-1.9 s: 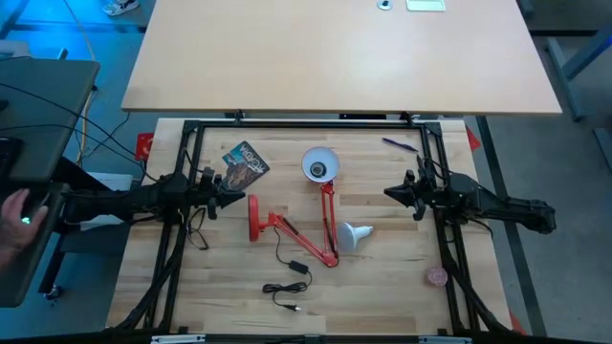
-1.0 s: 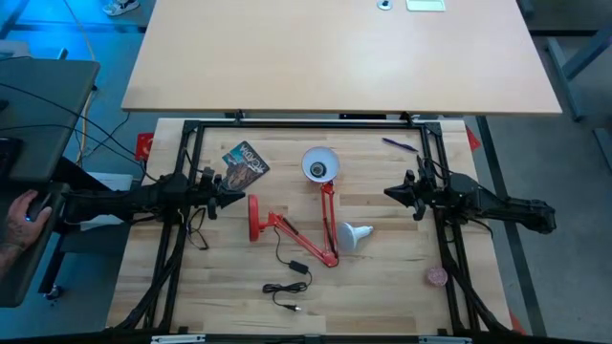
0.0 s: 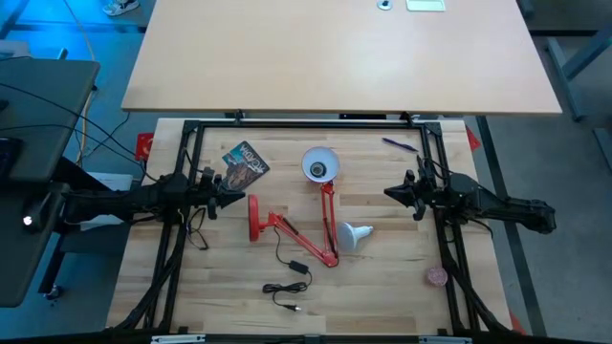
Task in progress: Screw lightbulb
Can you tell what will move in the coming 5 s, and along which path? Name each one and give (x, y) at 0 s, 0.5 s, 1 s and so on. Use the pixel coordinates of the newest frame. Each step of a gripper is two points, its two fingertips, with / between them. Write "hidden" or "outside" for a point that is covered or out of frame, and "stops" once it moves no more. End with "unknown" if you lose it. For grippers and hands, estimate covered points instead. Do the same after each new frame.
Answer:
robot's left gripper: (246, 196)/(246, 196) (246, 196)/(246, 196) (246, 196)/(246, 196) (246, 196)/(246, 196) (246, 196)/(246, 196) (246, 195)/(246, 196) (246, 195)/(246, 196) (246, 195)/(246, 195) (246, 195)/(246, 196) (246, 195)/(246, 195) (244, 183)/(244, 183)
robot's right gripper: (383, 191)/(383, 191) (383, 191)/(383, 191) (383, 191)/(383, 191) (383, 191)/(383, 191) (414, 141)/(414, 141) (406, 123)/(406, 123) (366, 139)/(366, 139) (385, 224)/(387, 208) (364, 238)/(361, 220) (362, 242)/(359, 224) (354, 242)/(353, 230)

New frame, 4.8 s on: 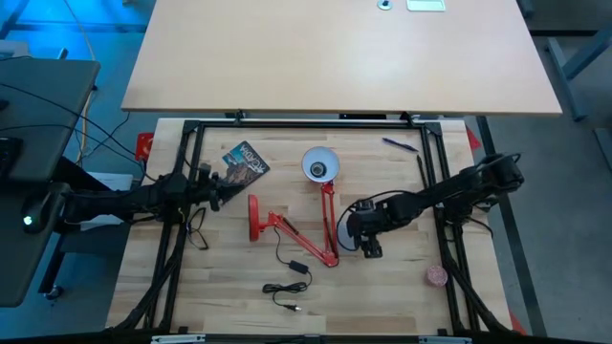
white lightbulb: (352, 234) (346, 216) (339, 198) (325, 173) (314, 152) (323, 144) (322, 146) (315, 153) (315, 155) (315, 157) (315, 161)
robot's left gripper: (245, 186)/(245, 186) (238, 176)/(238, 176) (239, 153)/(239, 153) (282, 140)/(281, 158) (290, 147)/(288, 169) (268, 143)/(273, 162) (255, 143)/(262, 160) (244, 144)/(252, 162) stops
robot's right gripper: (357, 244)/(354, 227) (349, 235)/(349, 226) (342, 204)/(343, 193) (329, 179)/(332, 168) (312, 159)/(316, 149) (314, 154)/(318, 149) (307, 157)/(313, 152) (302, 158)/(310, 150) (306, 161)/(315, 153) (306, 161)/(315, 152) (305, 166)/(314, 156)

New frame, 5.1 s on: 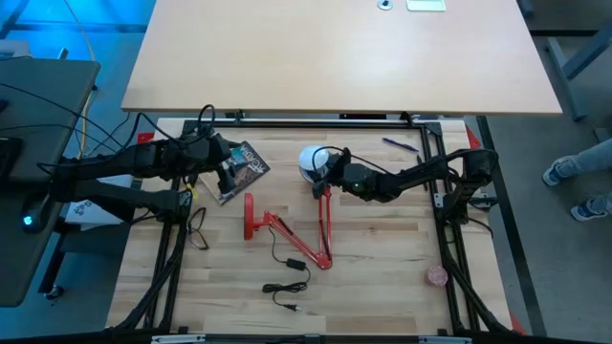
robot's left gripper: (240, 145)/(247, 163) (240, 146)/(246, 163) (239, 146)/(245, 164) (238, 145)/(245, 162) (238, 144)/(245, 161) (237, 144)/(245, 160) (249, 139)/(259, 153) (276, 151)/(277, 152) (284, 166)/(284, 166) (295, 169)/(295, 169) (299, 166)/(299, 166)
robot's right gripper: (304, 168)/(314, 157) (303, 170)/(319, 152) (306, 174)/(320, 155) (312, 179)/(323, 158) (317, 181)/(328, 160) (324, 176)/(336, 155) (321, 187)/(334, 175) (325, 187)/(326, 186) (317, 186)/(317, 186) stops

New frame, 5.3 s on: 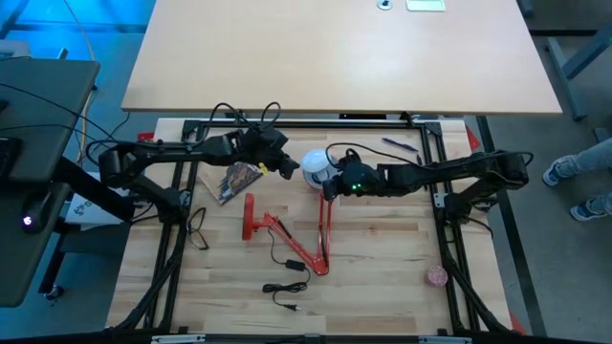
white lightbulb: (316, 163) (320, 162) (321, 162) (321, 162) (322, 163) (336, 168) (338, 174) stops
robot's left gripper: (299, 166)/(299, 166) (300, 153)/(300, 153) (303, 143)/(303, 143) (325, 139)/(325, 139) (323, 148)/(323, 148) (324, 150)/(324, 150) (318, 132)/(318, 132) (294, 142)/(294, 142) (286, 163)/(286, 163) (311, 183)/(311, 183) (327, 181)/(327, 181)
robot's right gripper: (324, 181)/(324, 181) (324, 183)/(324, 183) (339, 176)/(339, 176) (336, 173)/(336, 173) (330, 176)/(330, 176) (328, 184)/(328, 184) (328, 190)/(328, 190) (344, 190)/(346, 186) (349, 180)/(359, 171) (351, 172)/(357, 169) (348, 170)/(353, 167)

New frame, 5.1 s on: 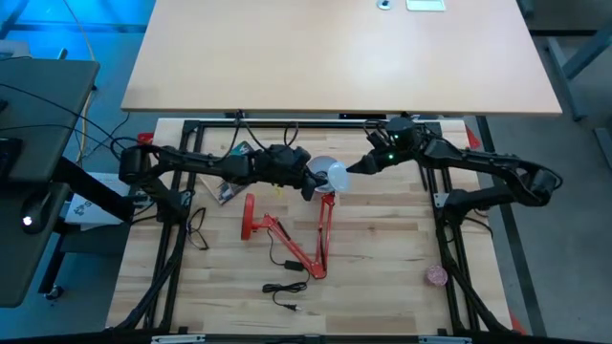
robot's left gripper: (327, 182)/(327, 182) (326, 181)/(326, 181) (323, 181)/(324, 181) (321, 180)/(327, 182) (317, 172)/(325, 175) (315, 162)/(323, 163) (313, 168)/(321, 170) (311, 167)/(319, 169) (308, 157)/(316, 158) (297, 139)/(305, 141) (267, 160)/(271, 162)
robot's right gripper: (346, 170)/(350, 167) (342, 172)/(345, 170) (339, 172)/(342, 170) (340, 173)/(342, 171) (339, 172)/(341, 169) (339, 171)/(341, 168) (338, 172)/(339, 170) (334, 163)/(335, 160) (334, 159)/(334, 157) (345, 148)/(344, 146) (356, 171)/(356, 171)

